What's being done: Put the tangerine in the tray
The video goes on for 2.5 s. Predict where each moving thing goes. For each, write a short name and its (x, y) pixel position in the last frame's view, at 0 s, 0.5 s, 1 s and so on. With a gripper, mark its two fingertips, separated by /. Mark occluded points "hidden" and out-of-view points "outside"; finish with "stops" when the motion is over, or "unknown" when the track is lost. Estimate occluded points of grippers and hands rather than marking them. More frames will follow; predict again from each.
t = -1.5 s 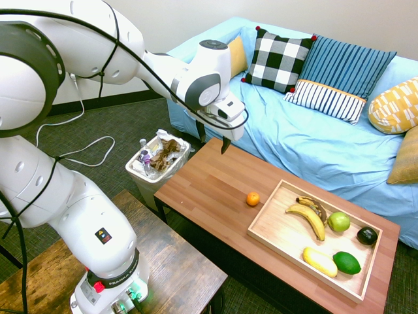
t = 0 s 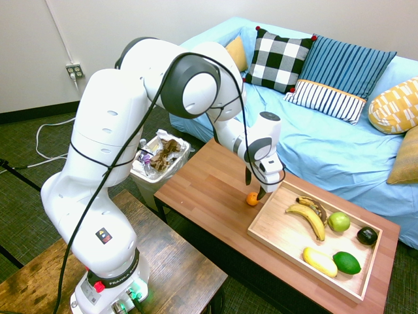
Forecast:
orange tangerine: (253, 199) (253, 199) (252, 198) (259, 188) (281, 214) (283, 226)
gripper: (259, 198)/(250, 184) (258, 206)/(249, 192) (258, 203)/(250, 192) (264, 191)/(259, 184) (285, 217)/(281, 209) (287, 230)/(283, 222)

